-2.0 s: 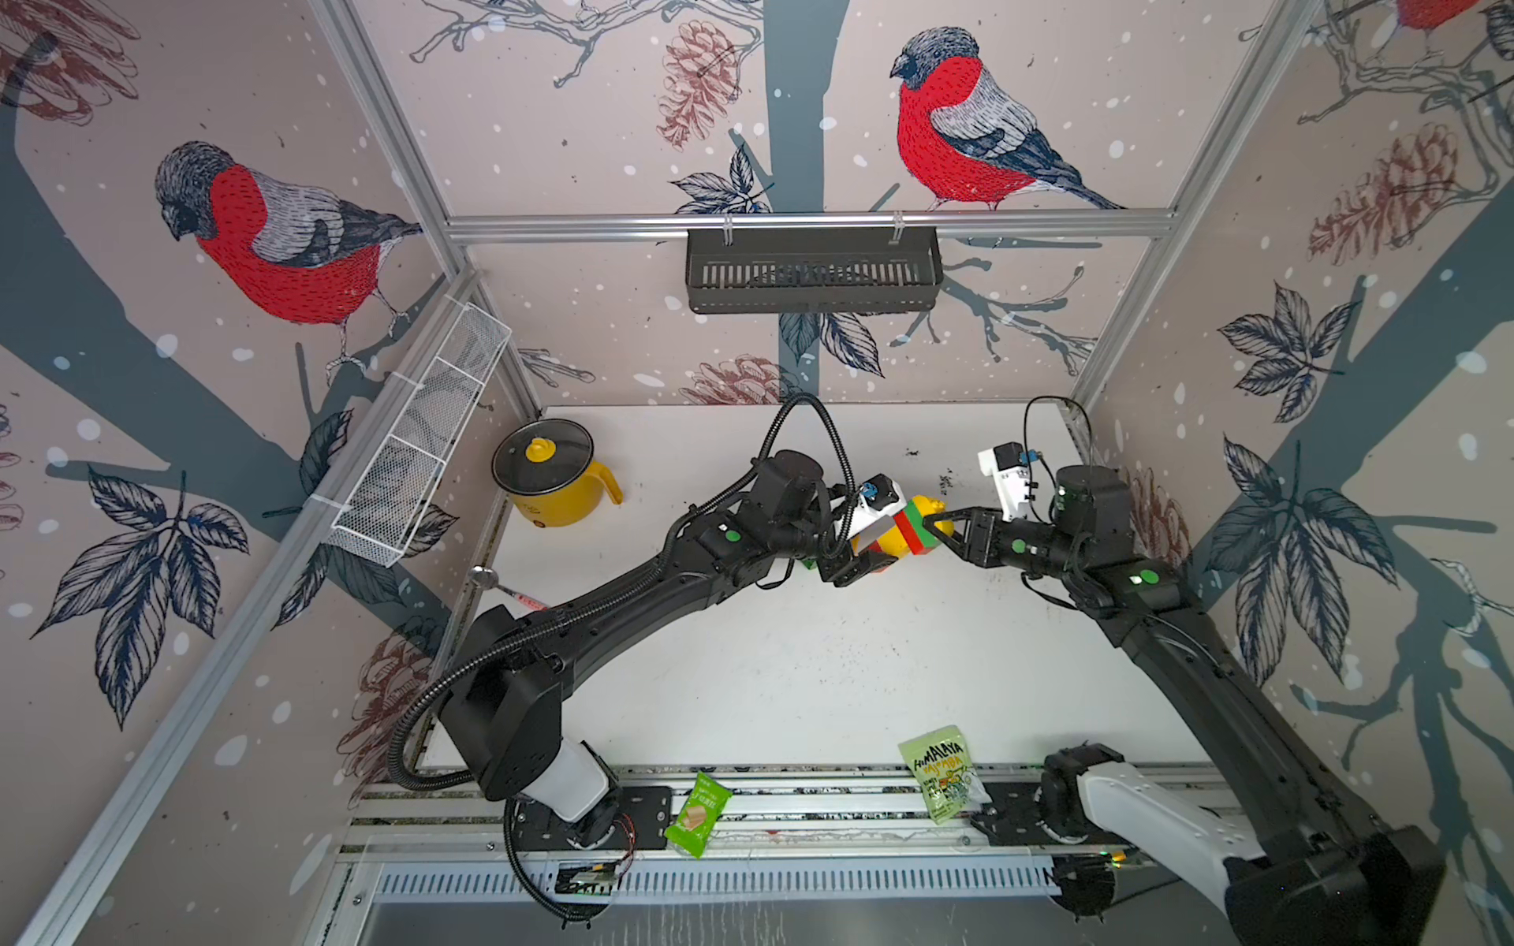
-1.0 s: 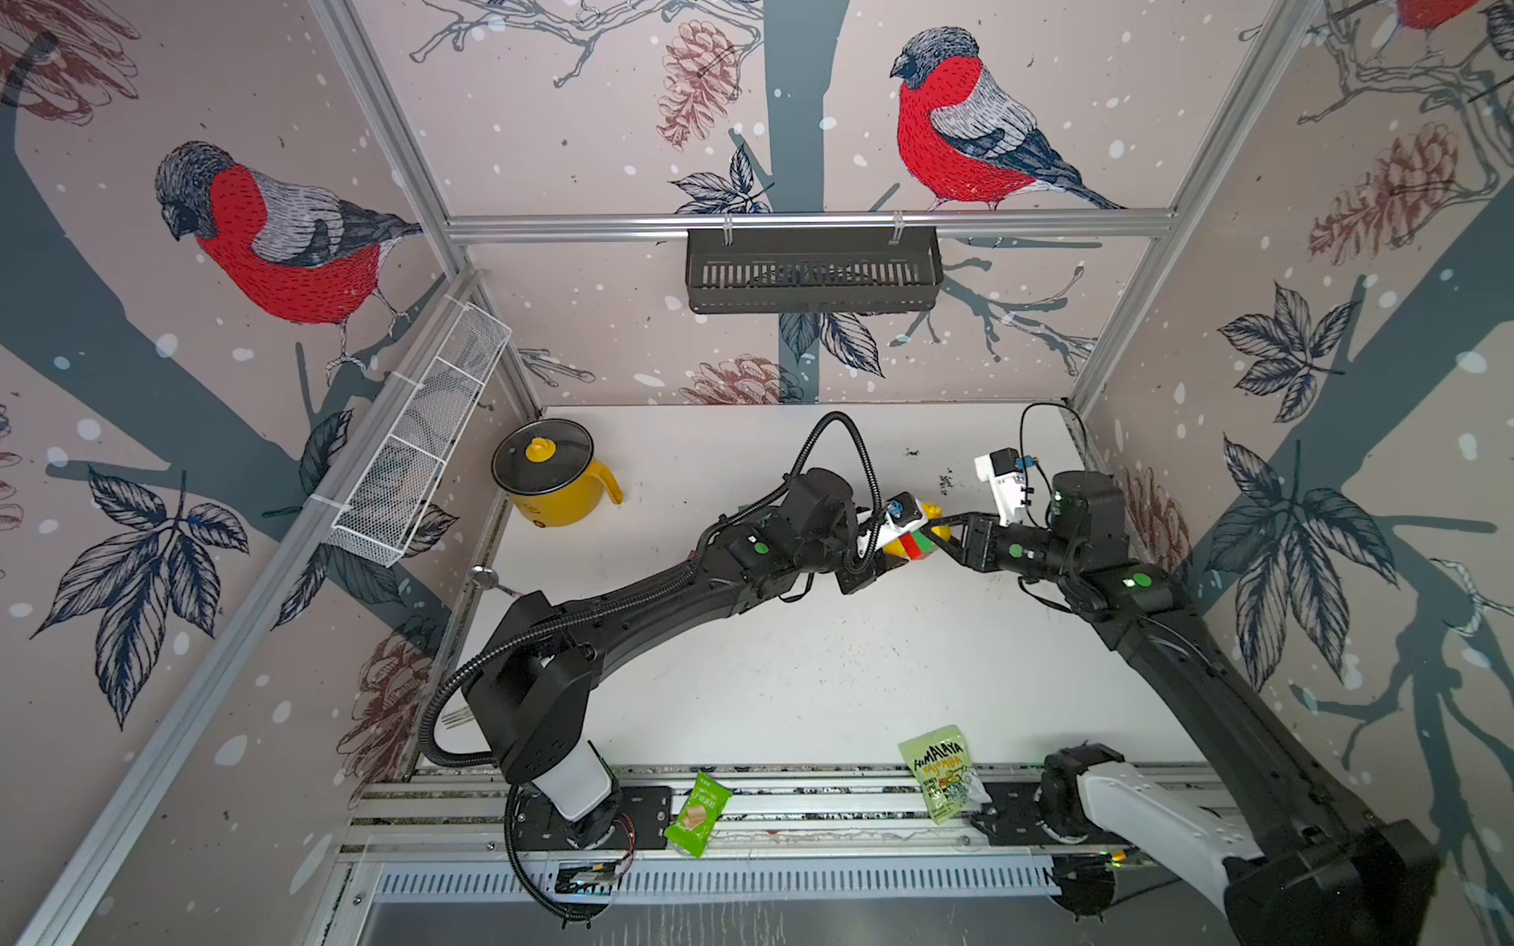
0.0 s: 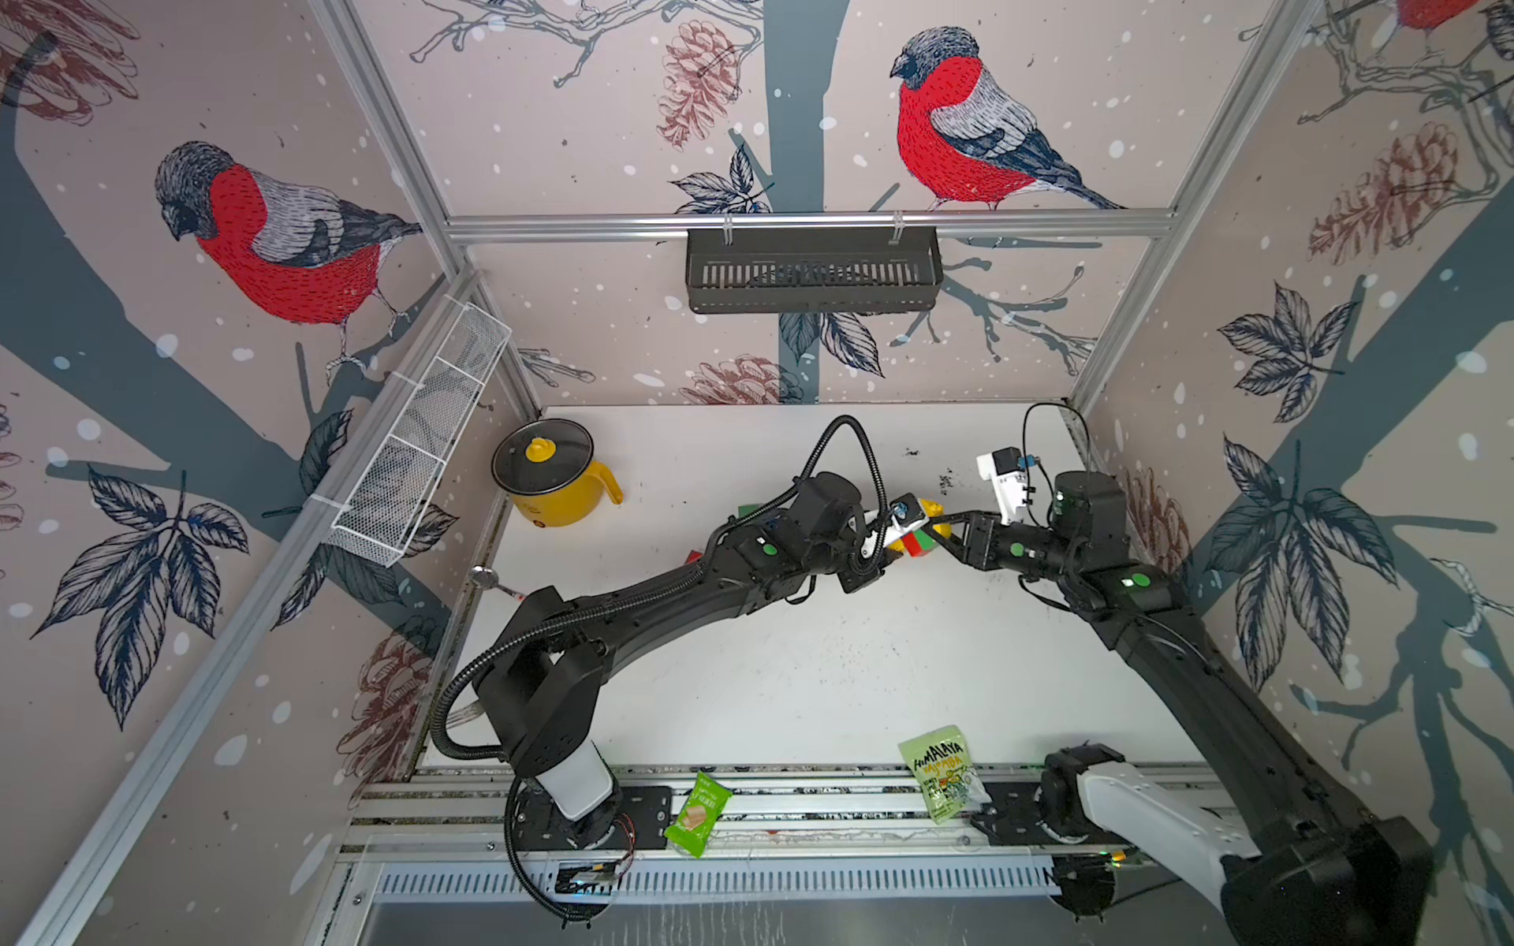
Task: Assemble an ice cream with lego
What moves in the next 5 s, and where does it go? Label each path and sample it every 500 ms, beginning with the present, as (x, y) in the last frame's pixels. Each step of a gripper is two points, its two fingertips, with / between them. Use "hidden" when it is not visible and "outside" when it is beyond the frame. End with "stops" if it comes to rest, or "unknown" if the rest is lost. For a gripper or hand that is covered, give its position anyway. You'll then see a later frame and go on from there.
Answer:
multicolored lego ice cream stack: (906, 534) (904, 536) (920, 530) (935, 524) (931, 528) (927, 532) (927, 534) (927, 531) (927, 525) stops
robot's left gripper: (892, 534)/(901, 554) (888, 543)/(899, 563) (899, 542)/(909, 563) (921, 537)/(930, 559) (919, 538)/(929, 559) (918, 539)/(929, 560) (914, 535)/(926, 555) (914, 534)/(925, 553) (908, 523)/(920, 542) (921, 509)/(933, 528) (918, 516)/(930, 535)
robot's right gripper: (924, 524)/(934, 524) (918, 529)/(927, 530) (913, 523)/(924, 524) (923, 506)/(937, 506) (931, 506)/(942, 507) (922, 511)/(935, 511) (920, 515)/(934, 515) (915, 512)/(929, 513) (913, 507)/(928, 509) (911, 506)/(934, 508) (939, 490)/(974, 497)

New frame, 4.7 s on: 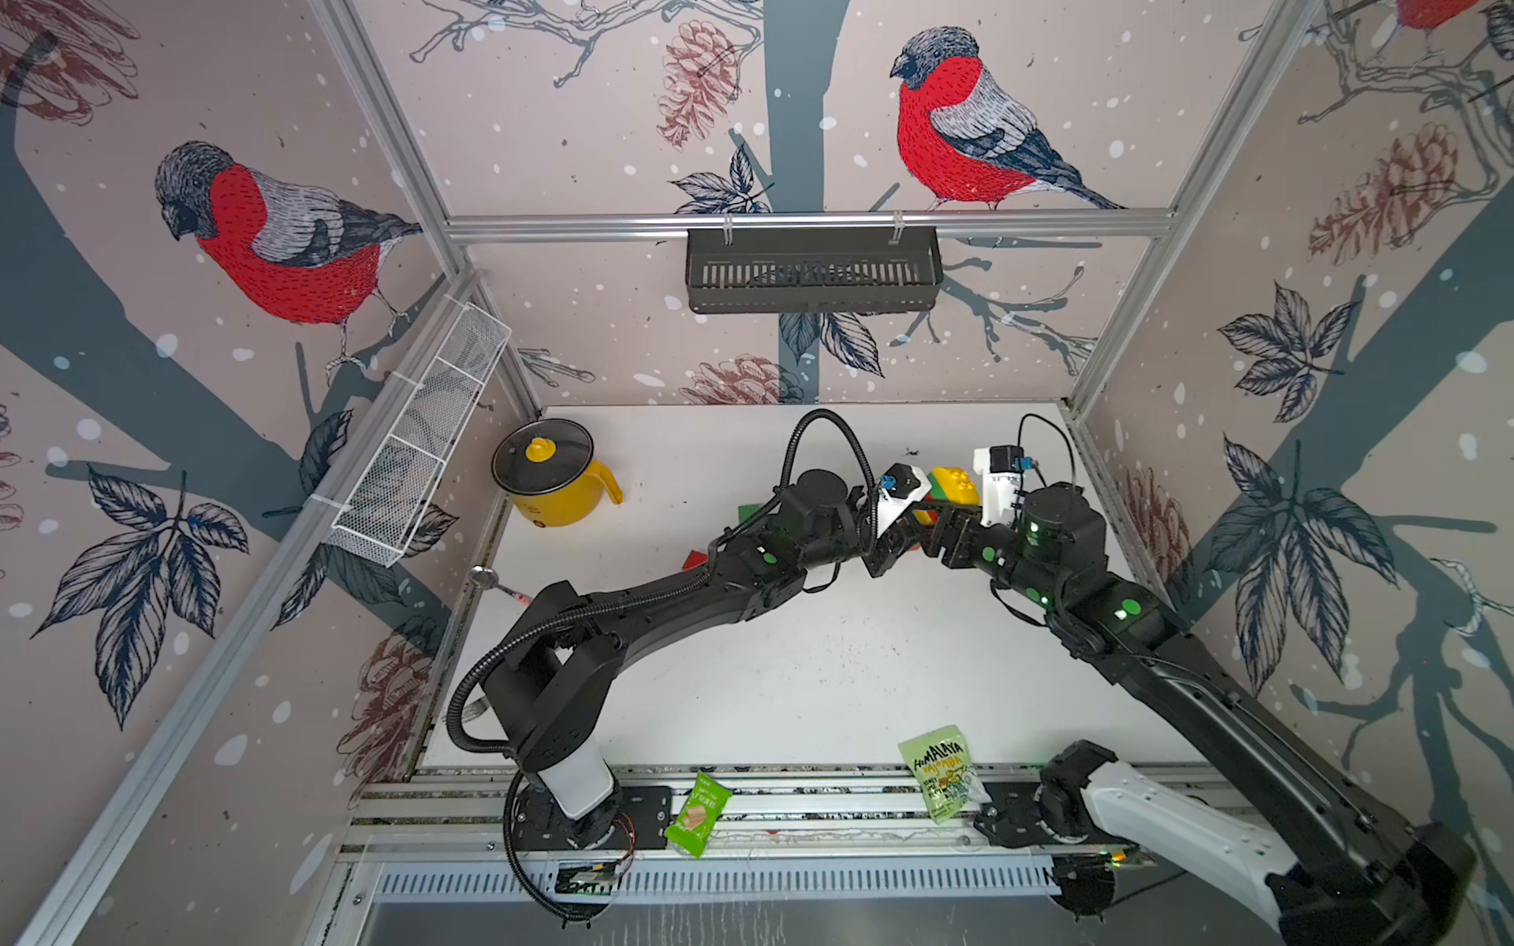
multicolored lego ice cream stack: (937, 508) (923, 520) (910, 554) (903, 591) (898, 605) (893, 619) (905, 618) (907, 617) (906, 617) hidden hidden
robot's left gripper: (923, 508)/(935, 527) (909, 522)/(921, 541) (882, 570)/(895, 586) (881, 598)/(894, 613) (872, 614)/(885, 629) (875, 619)/(887, 634) (894, 613)/(908, 628) (888, 551)/(934, 588) (688, 536)/(746, 536) (664, 551)/(722, 546) (665, 550)/(722, 545)
robot's right gripper: (906, 506)/(936, 508) (978, 485)/(1014, 497) (997, 507)/(1035, 522) (998, 534)/(1039, 549) (995, 546)/(1036, 561) (999, 548)/(1039, 564) (1011, 545)/(1051, 562) (993, 541)/(1034, 554) (842, 622)/(880, 613) (817, 641)/(855, 630) (842, 643)/(881, 635)

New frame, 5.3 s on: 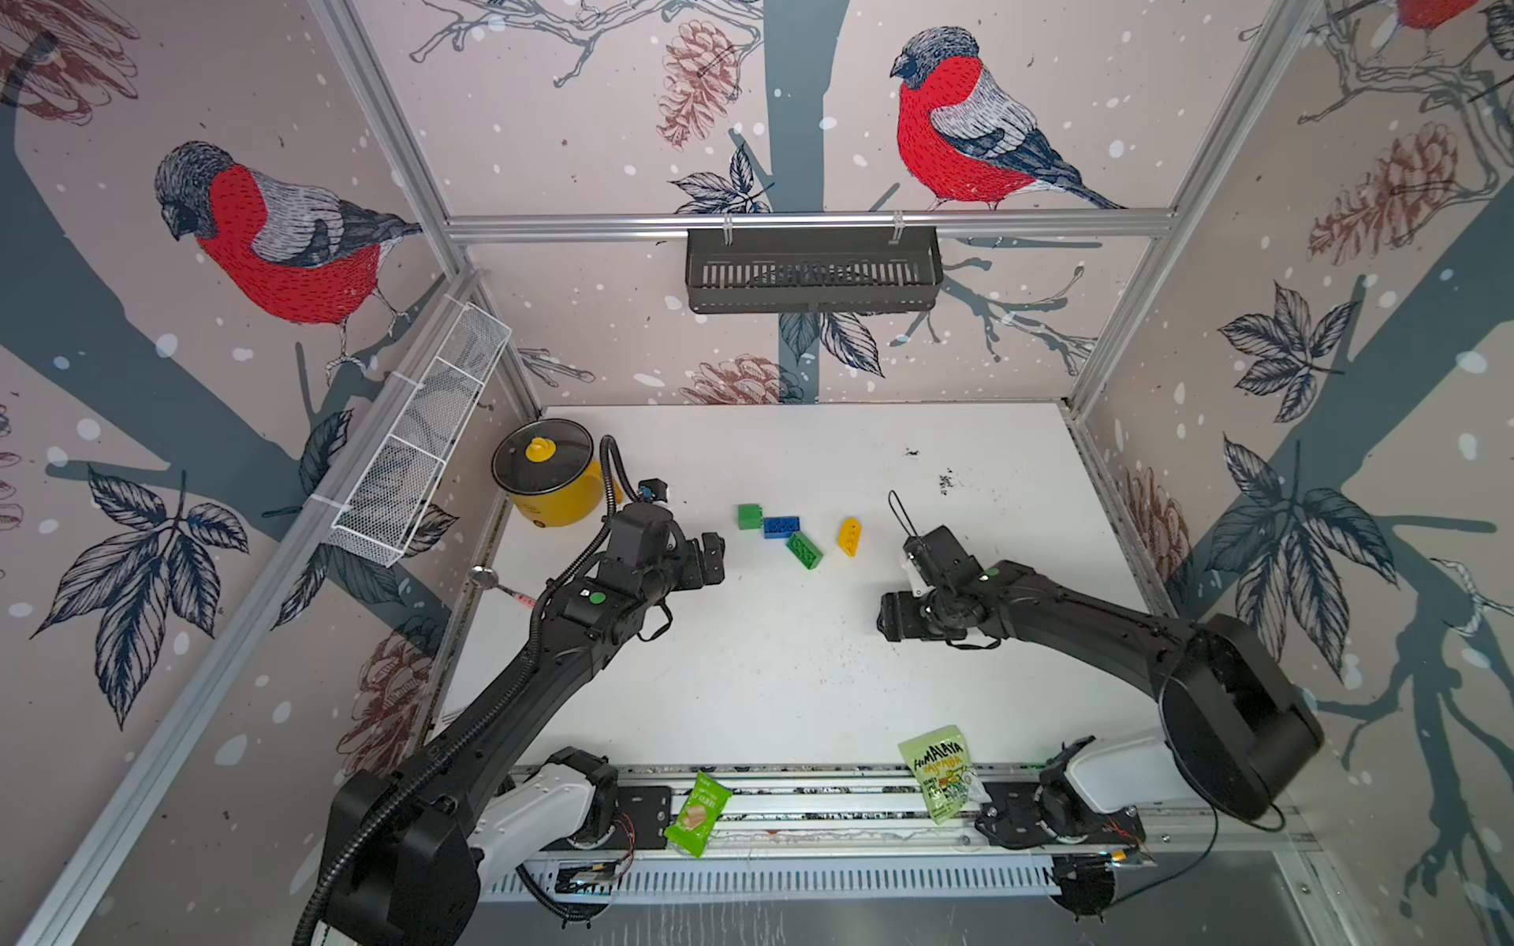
small red lego brick: hidden (696, 565) (696, 565) hidden (706, 574) (726, 593) (760, 613) (764, 618) (764, 619) (763, 629) (761, 645)
robot's left gripper: (664, 549)/(721, 543) (604, 531)/(658, 509) (684, 548)/(733, 548) (688, 573)/(726, 578) (699, 559)/(722, 563) (721, 575)/(739, 578) (764, 598)/(783, 603) (750, 601)/(789, 615) (758, 605)/(782, 613) (760, 630)/(778, 636) (747, 668)/(767, 670)
robot's right gripper: (878, 626)/(919, 625) (830, 552)/(868, 542) (845, 527)/(881, 522) (886, 533)/(921, 531) (897, 546)/(931, 545) (907, 545)/(941, 544) (909, 554)/(943, 553) (914, 551)/(949, 550) (915, 554)/(950, 553) (913, 558)/(949, 556) (889, 578)/(922, 572)

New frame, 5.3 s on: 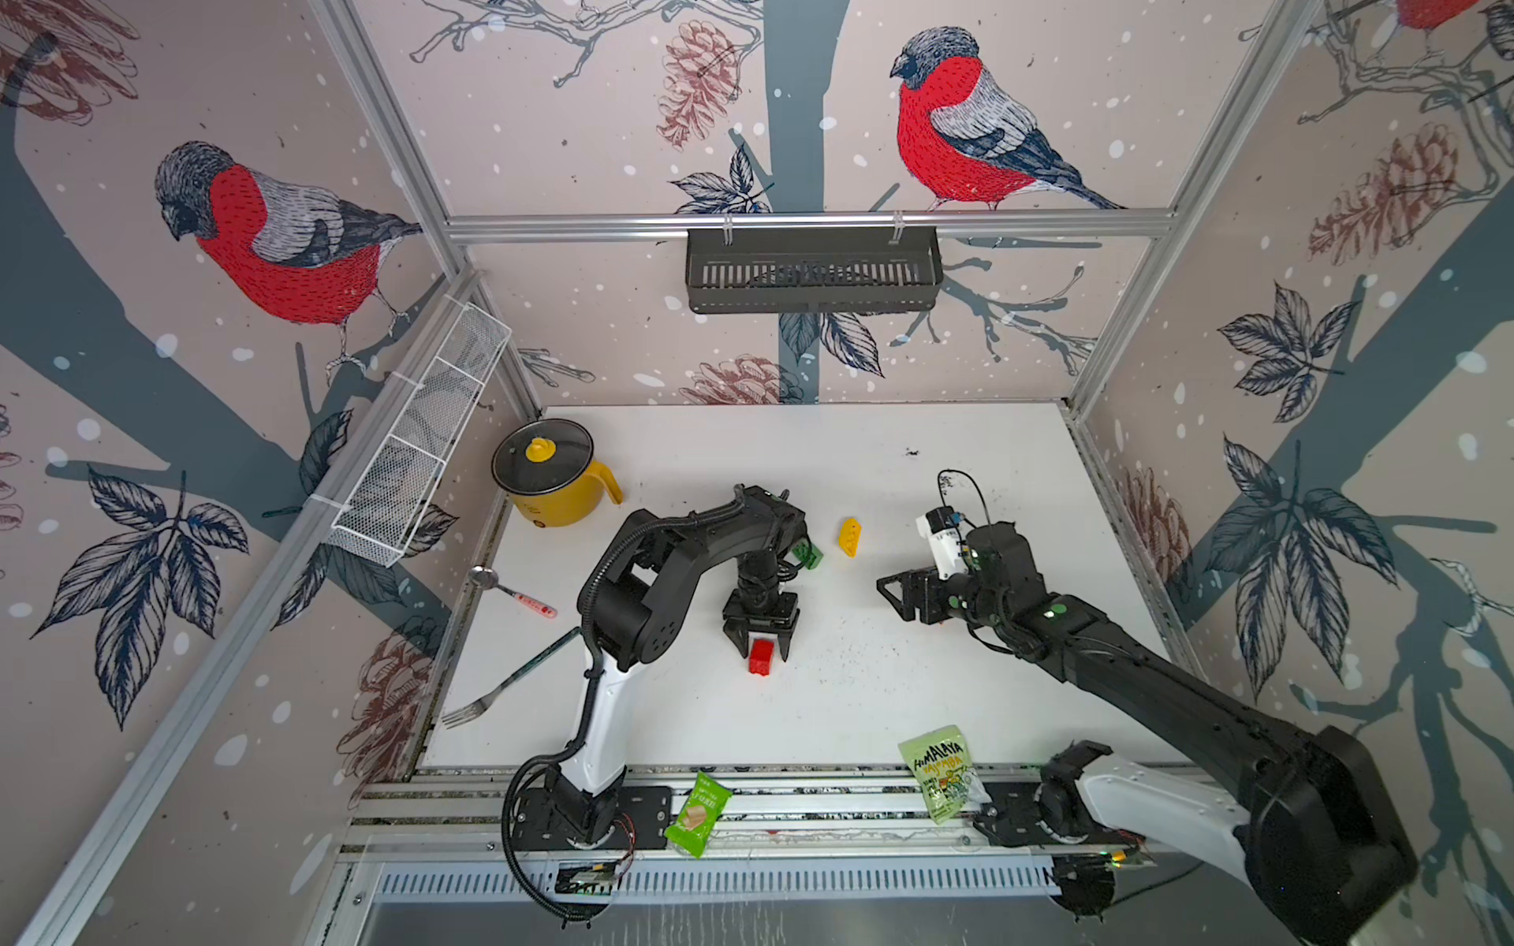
small red lego brick: (759, 655) (759, 655) (759, 655) hidden (748, 655) (748, 655) (778, 627) (823, 651) (841, 660) (830, 644) (821, 634)
robot's left gripper: (747, 655)/(784, 660) (699, 516)/(756, 513) (602, 522)/(661, 502) (585, 531)/(643, 510) (589, 529)/(646, 509) (588, 526)/(646, 506) (592, 528)/(650, 510) (616, 542)/(671, 527) (622, 548)/(676, 533) stops
robot's right gripper: (880, 584)/(914, 577) (818, 635)/(852, 617) (722, 667)/(757, 649) (721, 665)/(756, 643) (749, 676)/(773, 645) (745, 673)/(763, 646) (763, 634)/(776, 620) (829, 667)/(844, 656) (821, 659)/(836, 648) (840, 671)/(855, 661) (801, 646)/(832, 624)

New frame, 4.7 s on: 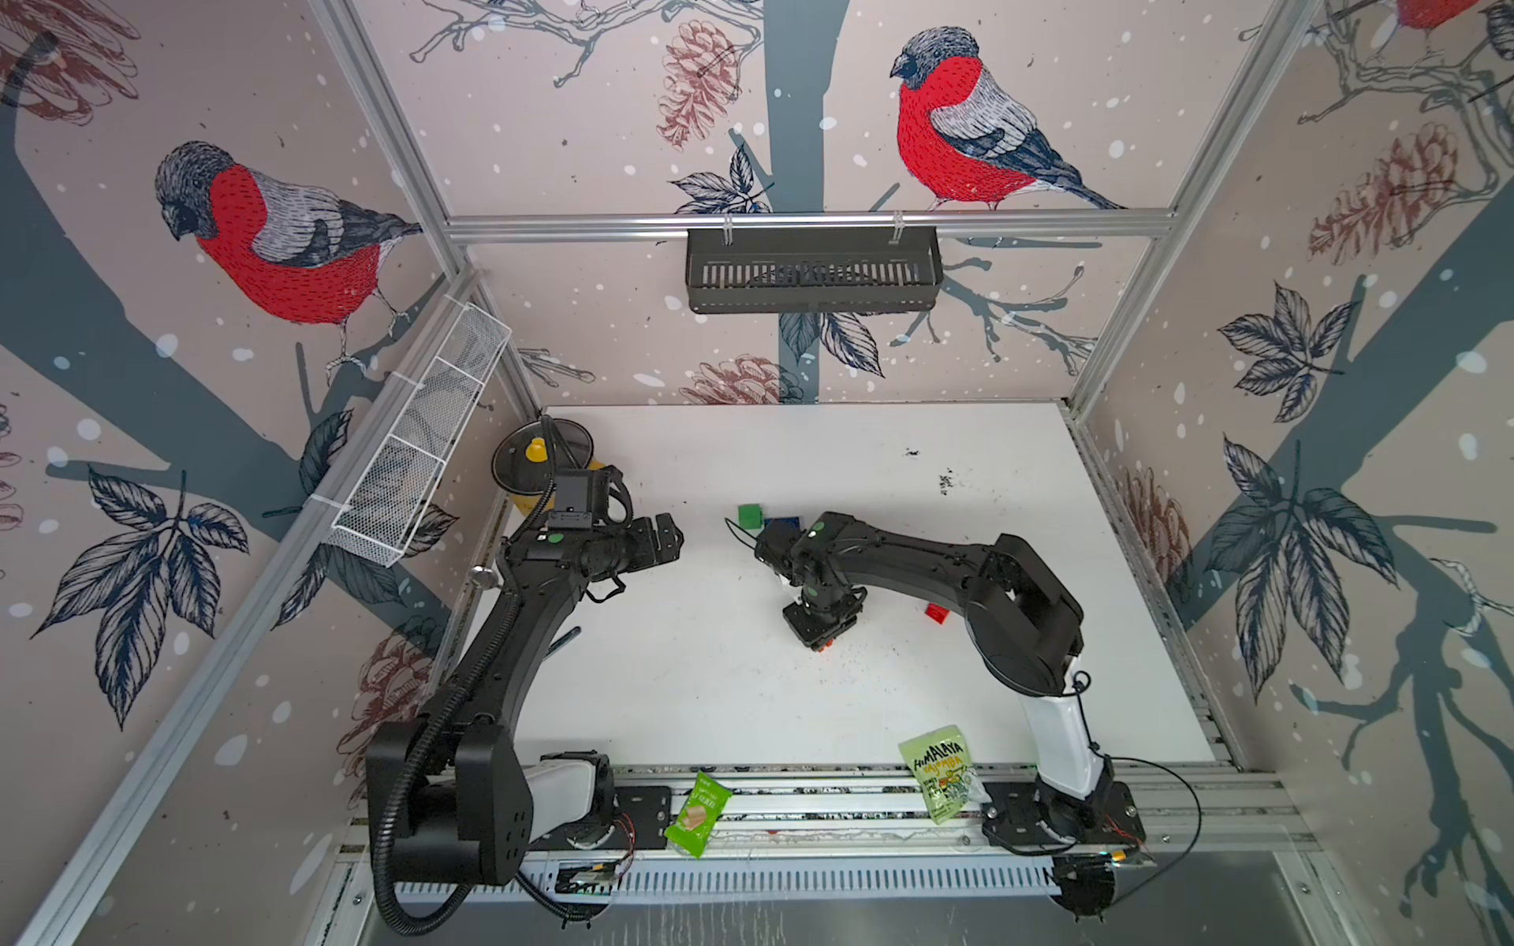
small red lego brick: (823, 636) (819, 633) (815, 630) (811, 630) (806, 631) (801, 631) (807, 633) (842, 653) stops
robot's right gripper: (812, 647)/(829, 636) (811, 648)/(842, 625) (808, 647)/(835, 628) (803, 642)/(825, 627) (794, 638)/(814, 624) (791, 639)/(813, 622) (792, 626)/(807, 615) (829, 655)/(845, 645) (830, 665)/(846, 654) (787, 545)/(821, 531) (756, 498)/(789, 487)

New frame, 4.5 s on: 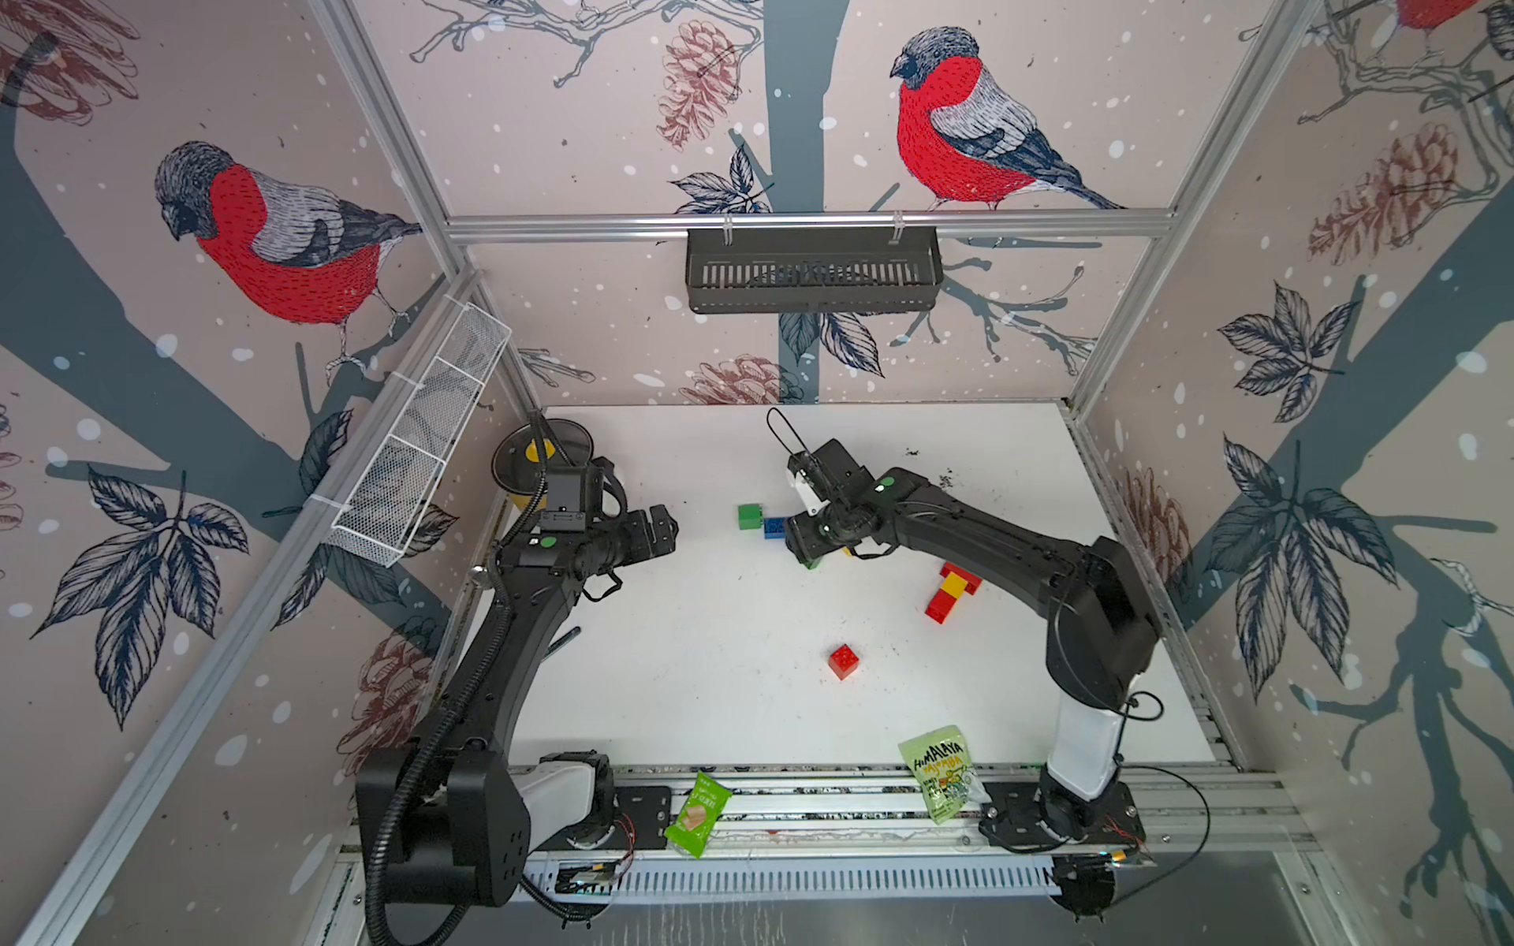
square green lego brick: (750, 516) (750, 516) (750, 516) (730, 544) (705, 579) (700, 587) (700, 587) (700, 587) (753, 599) (827, 615) (882, 627)
robot's left gripper: (622, 542)/(676, 527) (625, 548)/(678, 533) (624, 551)/(678, 536) (621, 551)/(675, 537) (600, 545)/(658, 530) (569, 544)/(627, 522) (569, 543)/(627, 522) (566, 543)/(625, 522) (575, 545)/(633, 526) (610, 555)/(663, 540) (620, 557)/(672, 541)
robot's right gripper: (787, 545)/(821, 531) (756, 498)/(789, 487) (730, 504)/(759, 493) (701, 535)/(723, 521) (706, 606)/(723, 584) (689, 594)/(717, 570) (688, 599)/(716, 577) (691, 593)/(709, 579) (734, 547)/(749, 538) (861, 611)/(877, 603) (867, 634)/(889, 623)

